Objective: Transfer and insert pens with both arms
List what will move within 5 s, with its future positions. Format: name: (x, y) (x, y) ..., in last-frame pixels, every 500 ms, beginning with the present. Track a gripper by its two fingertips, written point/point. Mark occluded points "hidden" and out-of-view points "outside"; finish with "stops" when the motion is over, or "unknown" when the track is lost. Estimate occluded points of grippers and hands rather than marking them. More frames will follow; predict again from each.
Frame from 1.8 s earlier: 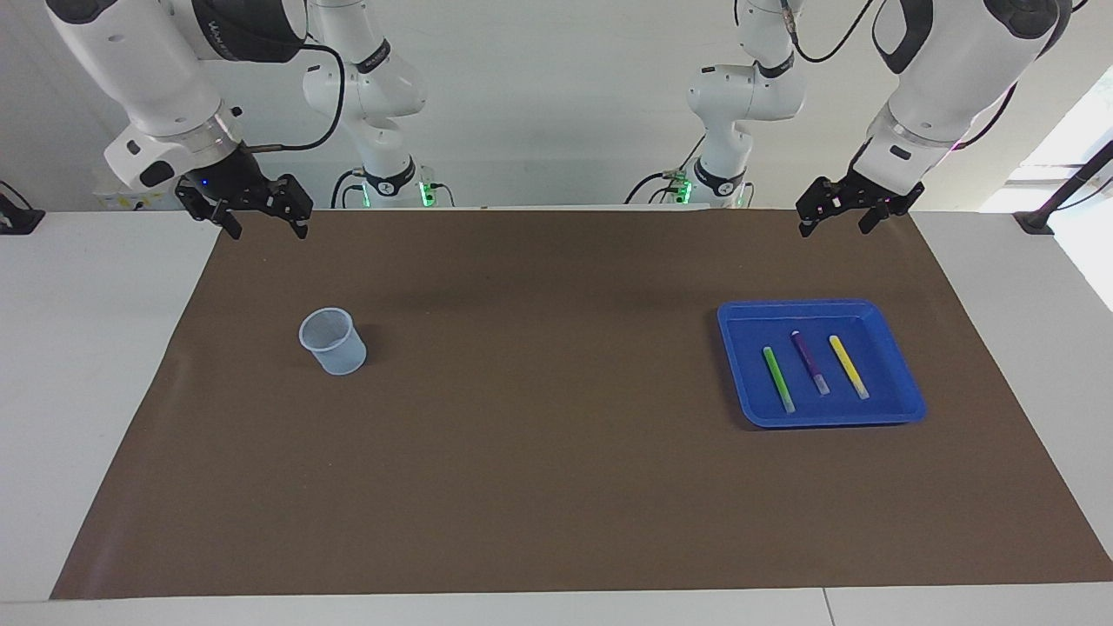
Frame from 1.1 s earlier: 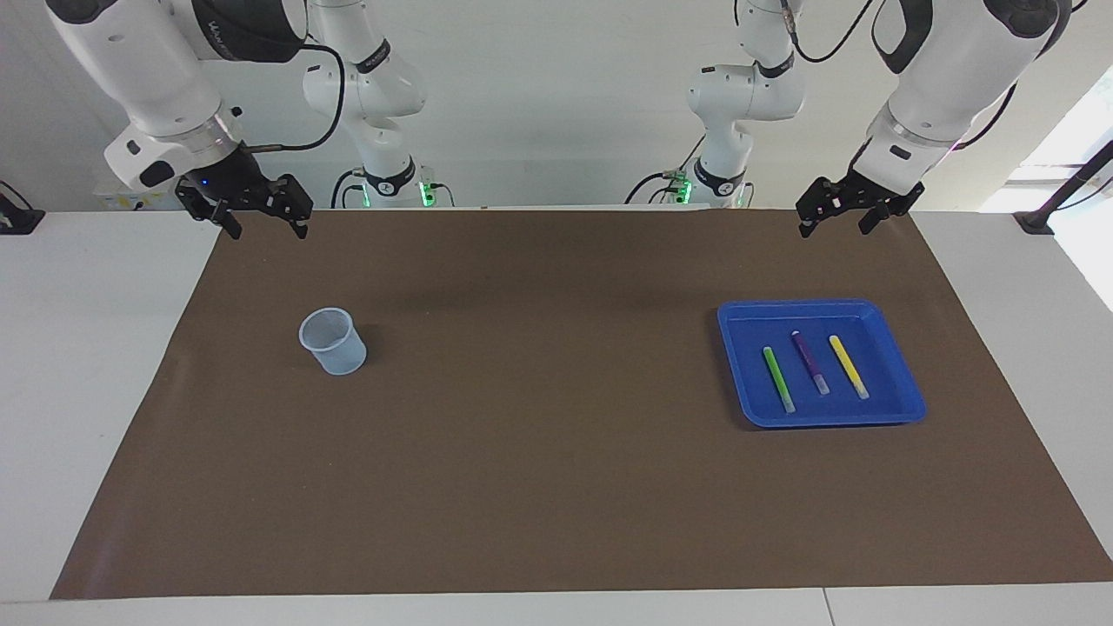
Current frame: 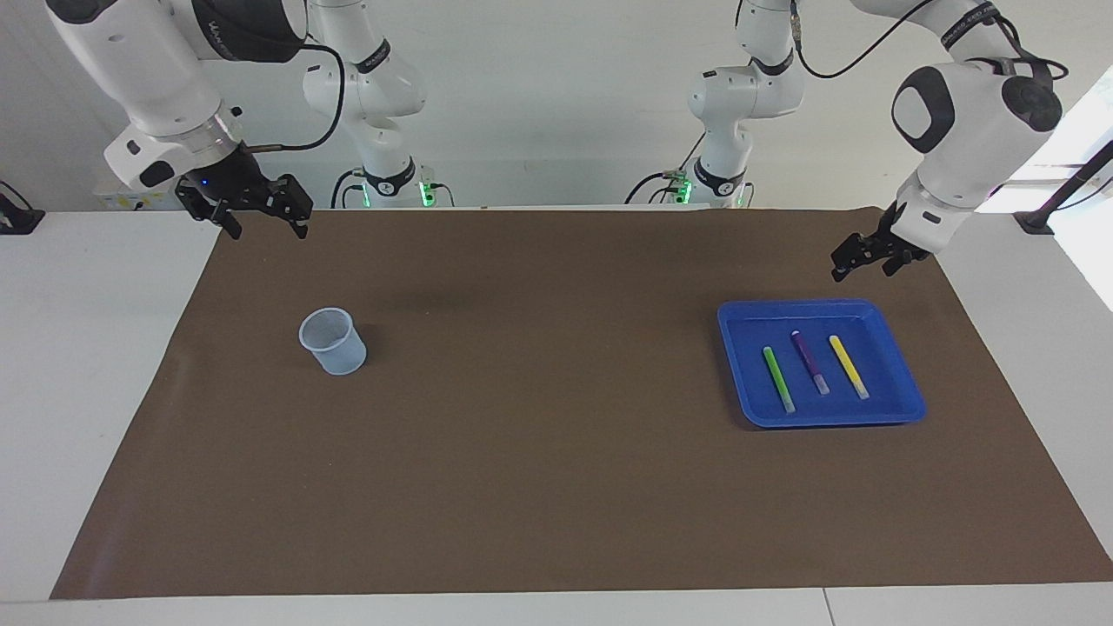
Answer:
yellow pen: (849, 367) (849, 367) (849, 367) (849, 367) (849, 367) (853, 369) (829, 342) (765, 302) (663, 274) (591, 267) (563, 260)
robot's left gripper: (840, 276)/(887, 270) (837, 343)/(879, 337) (829, 361)/(870, 356) (833, 370)/(869, 366) (840, 371)/(860, 369) (850, 372)/(858, 371) (831, 349)/(838, 347) (763, 307)/(767, 302) (659, 277)/(661, 269) (578, 271)/(578, 262) (559, 265)/(556, 256)
robot's right gripper: (240, 234)/(301, 233) (240, 234)/(301, 233) (240, 234)/(301, 233) (240, 234)/(301, 233) (240, 234)/(301, 233) (240, 234)/(301, 233) (241, 234)/(303, 233) (290, 234)/(345, 223) (362, 216)/(404, 195) (406, 211)/(446, 190) (473, 225)/(515, 207)

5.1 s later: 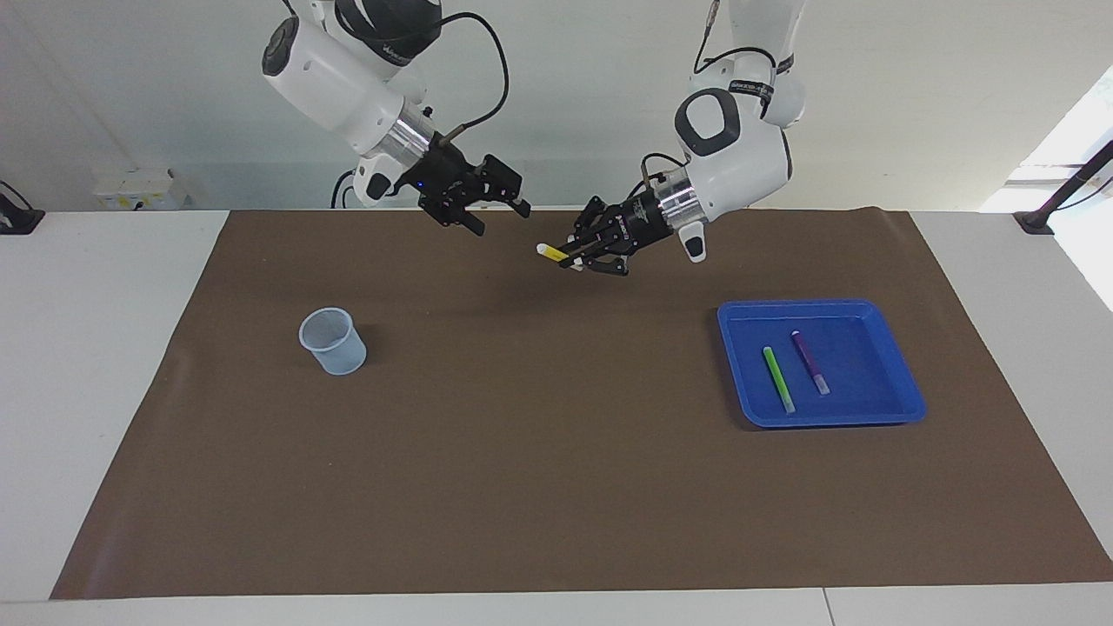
yellow pen: (560, 257) (560, 257) (558, 257) (555, 253) (555, 252) (555, 252) (555, 252) (556, 254) (514, 251) (380, 272) (320, 295)
robot's left gripper: (560, 265)/(557, 256) (561, 266)/(558, 257) (559, 265)/(556, 255) (555, 261)/(552, 252) (555, 261)/(553, 252) (555, 260)/(553, 251) (556, 260)/(553, 251) (555, 262)/(552, 252) (572, 274)/(554, 227) (586, 283)/(571, 240) (627, 299)/(621, 263)
robot's right gripper: (485, 230)/(527, 213) (513, 242)/(552, 226) (526, 261)/(554, 251) (539, 255)/(568, 244) (527, 246)/(557, 235) (529, 250)/(552, 242) (536, 249)/(549, 245) (536, 250)/(545, 247) (511, 249)/(520, 246) (361, 270)/(371, 265) (317, 303)/(327, 298)

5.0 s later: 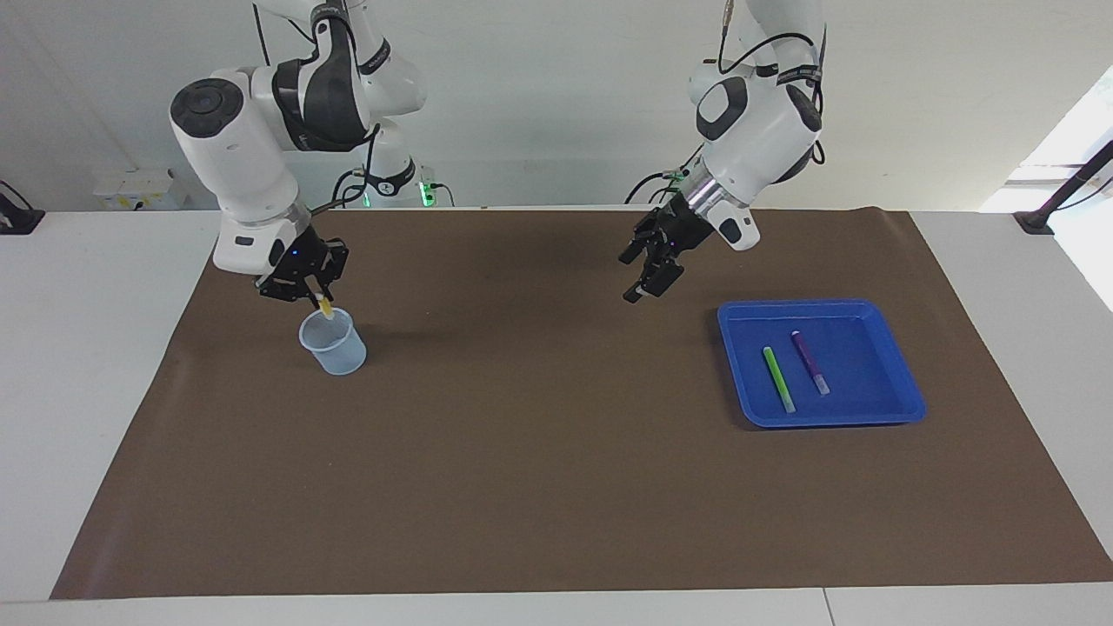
yellow pen: (320, 296) (323, 311) (338, 336) stops
purple pen: (810, 362) (810, 362) (810, 362) (810, 362) (810, 362) (810, 362) (811, 362) (816, 360) (818, 349) (769, 322) (677, 298)
robot's left gripper: (628, 299)/(622, 264) (715, 316)/(721, 289) (792, 336)/(824, 321) (807, 358)/(854, 356) (802, 372)/(850, 376) (801, 371)/(842, 375) (806, 374)/(832, 376) (814, 375)/(823, 376) (821, 366)/(830, 366) (785, 338)/(791, 335) (690, 310)/(692, 302)
robot's right gripper: (317, 303)/(327, 298) (318, 314)/(327, 310) (316, 315)/(331, 308) (313, 315)/(363, 288) (382, 285)/(427, 259) (434, 264)/(475, 247) (450, 256)/(486, 243) (475, 254)/(508, 247) (490, 255)/(522, 252) (507, 248)/(539, 245) (525, 241)/(558, 236)

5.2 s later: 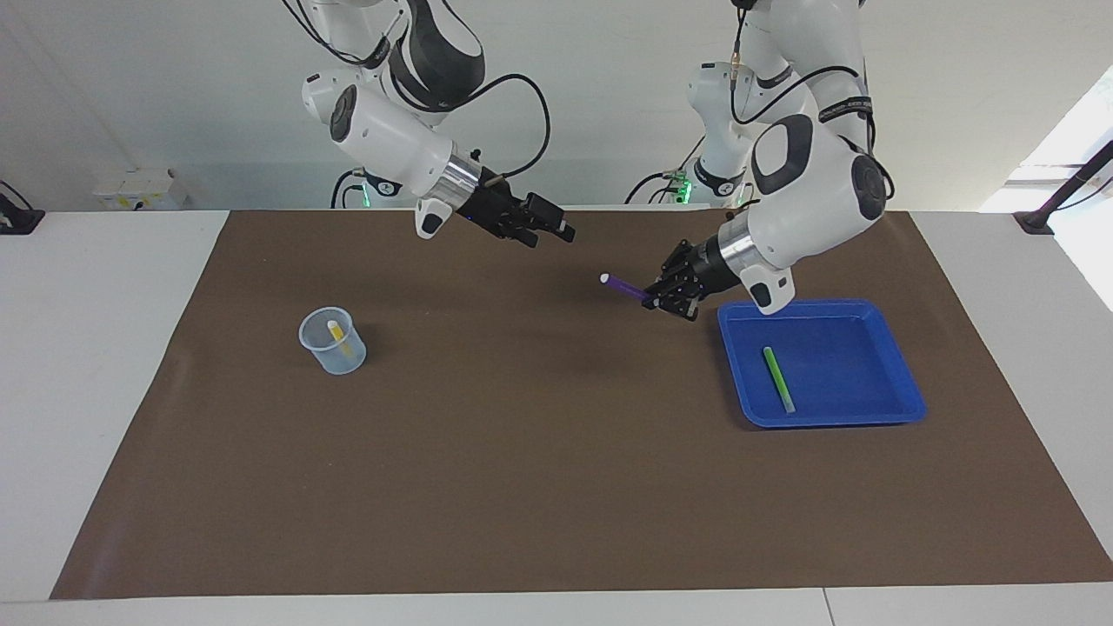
purple pen: (633, 292) (594, 272) (588, 264) (588, 263) (588, 263) (588, 263) (526, 260) (425, 268) (323, 282) (316, 302) (315, 315)
robot's left gripper: (649, 306)/(649, 298) (605, 285)/(605, 276) (597, 276)/(597, 268) (597, 275)/(597, 266) (596, 275)/(596, 267) (595, 278)/(595, 266) (621, 303)/(616, 257) (696, 328)/(697, 290) (762, 345)/(787, 321) (765, 366)/(805, 359) (764, 380)/(804, 375)
robot's right gripper: (536, 242)/(571, 237) (552, 252)/(584, 248) (558, 256)/(582, 253) (566, 258)/(578, 256) (568, 258)/(577, 256) (569, 258)/(575, 257) (532, 257)/(539, 255) (392, 250)/(401, 245) (309, 280)/(319, 273) (314, 302)/(323, 296) (308, 313)/(317, 308)

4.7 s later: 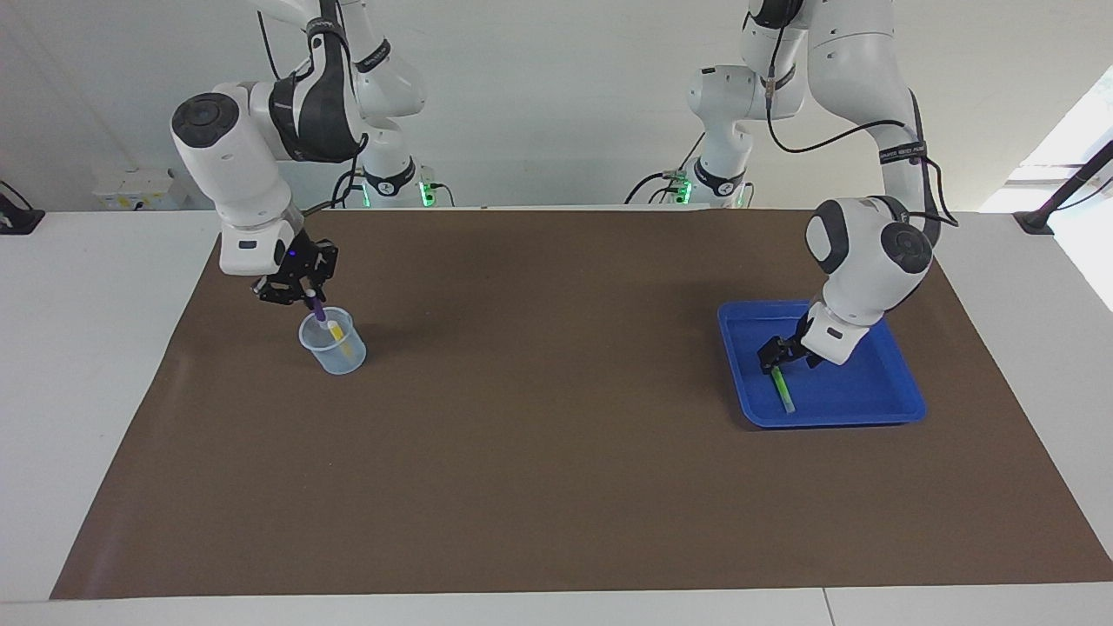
purple pen: (317, 309) (315, 317) (320, 325) (324, 328) (324, 332) (323, 338) stops
green pen: (779, 379) (779, 379) (779, 379) (779, 379) (783, 379) (787, 361) (754, 324) (678, 295) (624, 287) (612, 281) (600, 274)
robot's left gripper: (767, 372)/(809, 365) (764, 381)/(801, 377) (767, 384)/(794, 381) (769, 384)/(787, 382) (778, 384)/(786, 383) (784, 368)/(792, 367) (765, 330)/(771, 326) (682, 302)/(683, 294) (609, 290)/(609, 282) (601, 283)/(601, 275) (598, 281)/(597, 273)
robot's right gripper: (311, 305)/(320, 299) (309, 317)/(318, 311) (319, 326)/(328, 321) (325, 326)/(338, 318) (306, 327)/(351, 298) (391, 306)/(435, 274) (456, 275)/(500, 255) (498, 250)/(535, 245) (541, 245)/(576, 244) (555, 254)/(588, 251) (577, 253)/(598, 249)

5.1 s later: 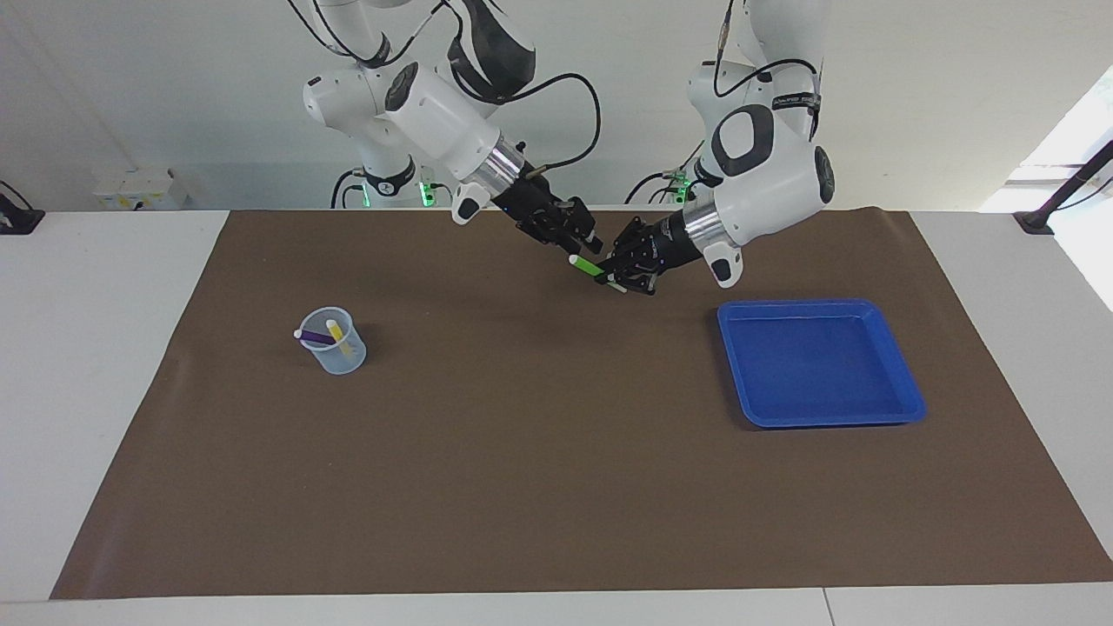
green pen: (598, 273) (598, 273) (598, 273) (598, 273) (598, 273) (598, 273) (546, 269) (464, 263) (384, 259) (336, 296) (339, 301)
robot's left gripper: (598, 281)/(597, 273) (598, 281)/(597, 273) (598, 281)/(597, 273) (598, 281)/(597, 273) (598, 281)/(597, 273) (599, 281)/(598, 273) (598, 282)/(597, 271) (614, 298)/(608, 253) (633, 306)/(627, 264) (663, 309)/(670, 274) (752, 289)/(787, 268)
robot's right gripper: (578, 252)/(599, 249) (576, 255)/(595, 253) (575, 264)/(593, 261) (578, 264)/(589, 263) (574, 267)/(585, 266) (577, 267)/(584, 266) (576, 267)/(582, 266) (524, 265)/(532, 263) (372, 261)/(382, 255) (336, 296)/(344, 289) (344, 293)/(351, 286)

